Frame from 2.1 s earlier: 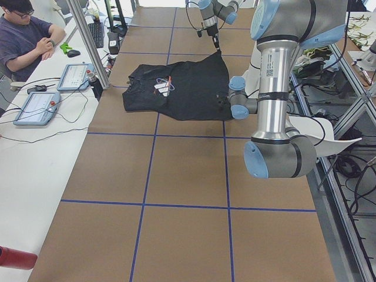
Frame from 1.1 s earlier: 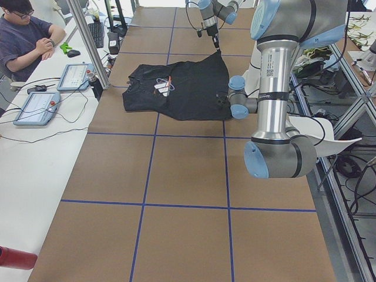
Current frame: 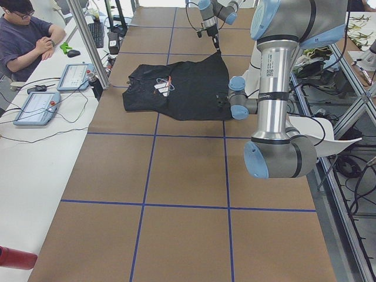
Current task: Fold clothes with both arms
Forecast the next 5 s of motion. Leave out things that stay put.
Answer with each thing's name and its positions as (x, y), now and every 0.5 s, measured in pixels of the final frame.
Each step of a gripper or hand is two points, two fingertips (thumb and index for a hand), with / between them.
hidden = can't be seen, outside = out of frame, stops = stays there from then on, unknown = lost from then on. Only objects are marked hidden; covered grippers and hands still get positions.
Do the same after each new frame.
black T-shirt: (182, 89) (182, 89) (183, 86) (184, 83) (190, 83) (193, 83) (187, 85) (180, 86) (174, 88) (171, 87) (170, 86)
robot's left gripper: (233, 118)/(232, 114) (231, 114)/(231, 114) (231, 103)/(231, 103) (238, 92)/(238, 92) (248, 90)/(248, 90) (248, 84)/(248, 84) (232, 74)/(232, 73) (208, 82)/(208, 82) (191, 90)/(191, 89) (180, 91)/(180, 90) (166, 91)/(166, 91)
robot's right gripper: (220, 52)/(220, 52) (220, 52)/(220, 52) (218, 49)/(218, 49) (226, 41)/(226, 41) (234, 34)/(234, 34) (230, 34)/(230, 34) (214, 35)/(214, 35) (198, 33)/(198, 33) (185, 34)/(185, 34) (173, 37)/(173, 37) (165, 40)/(165, 40)

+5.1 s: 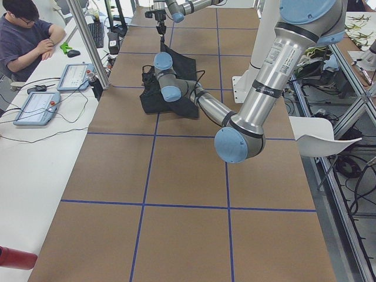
robot's left gripper: (163, 91)/(163, 91) (151, 97)/(151, 97) (149, 104)/(149, 103) (148, 106)/(148, 106) (148, 100)/(148, 100) (149, 97)/(148, 95) (150, 102)/(147, 89) (150, 102)/(147, 88) (150, 98)/(146, 83) (150, 94)/(147, 80) (151, 93)/(147, 78)
robot's right gripper: (164, 40)/(164, 40) (158, 43)/(158, 43) (157, 44)/(157, 44) (157, 44)/(157, 44) (155, 44)/(155, 44) (155, 45)/(155, 45) (153, 45)/(157, 44) (160, 48)/(166, 46) (175, 56)/(180, 53) (183, 60)/(188, 57) (186, 61)/(190, 58)

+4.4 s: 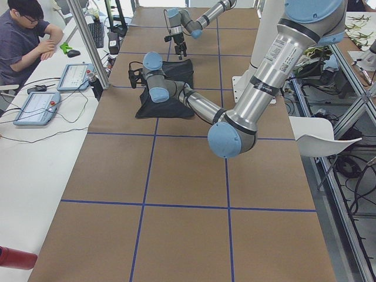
black T-shirt: (167, 89) (167, 89) (167, 89) (168, 89) (168, 89) (178, 85) (187, 85) (196, 85) stops
human hand on the left: (52, 41)/(55, 45) (52, 41)/(55, 45) (52, 41)/(55, 45) (59, 44)/(63, 45) (68, 48)/(73, 46) stops
robot's left gripper: (150, 95)/(147, 80) (150, 93)/(147, 78) (151, 92)/(147, 77) (151, 91)/(148, 76) (150, 91)/(147, 76) (151, 90)/(148, 75) (152, 90)/(149, 75) (152, 92)/(149, 77) (162, 100)/(158, 86) (175, 106)/(172, 93) (180, 112)/(177, 99)
robot's right gripper: (182, 59)/(187, 56) (186, 61)/(190, 58) (187, 62)/(191, 59) (188, 63)/(191, 61) (193, 60)/(193, 60) (211, 55)/(211, 55) (228, 59)/(228, 58) (230, 57)/(230, 56) (211, 50)/(214, 49) (195, 44)/(199, 44) (191, 42)/(196, 42)

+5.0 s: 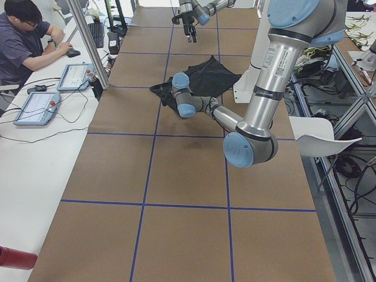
black T-shirt: (196, 85) (196, 85) (196, 85) (196, 85) (196, 85) (196, 85) (192, 85) (188, 85) (185, 85) (182, 86) (180, 86)
robot's left gripper: (179, 112)/(176, 99) (183, 116)/(180, 104) (185, 118)/(182, 105) (185, 116)/(182, 107) (184, 111)/(184, 111) (181, 110)/(181, 109) (166, 105)/(166, 105) (152, 98)/(152, 98) (142, 93)/(142, 93) (139, 92)/(139, 91) (137, 92)/(136, 82)

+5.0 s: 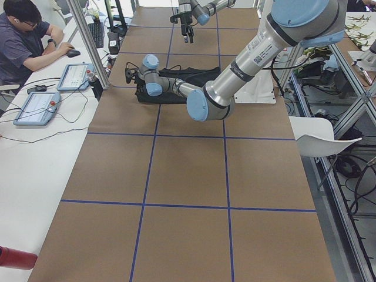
human hand on the left: (69, 49)/(75, 48) (63, 45)/(68, 46) (57, 41)/(62, 45) stops
human hand on the right: (44, 51)/(42, 57) (46, 46)/(44, 51) (48, 41)/(45, 45) stops
robot's left gripper: (137, 92)/(136, 84) (138, 90)/(137, 77) (148, 98)/(147, 84) (156, 103)/(155, 89) (158, 107)/(158, 93) stops
robot's right gripper: (188, 42)/(192, 43) (187, 47)/(192, 47) (187, 55)/(190, 54) (197, 62)/(196, 57) (207, 67)/(204, 59) stops

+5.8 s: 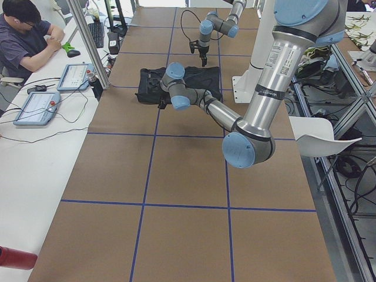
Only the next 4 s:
human hand on the right: (49, 39)/(47, 43) (49, 39)/(47, 43) (49, 39)/(47, 43) (50, 39)/(47, 43) (49, 36)/(46, 39) (43, 30)/(40, 30) (40, 24)/(35, 22) (39, 22)/(34, 19) (38, 19)/(33, 15)

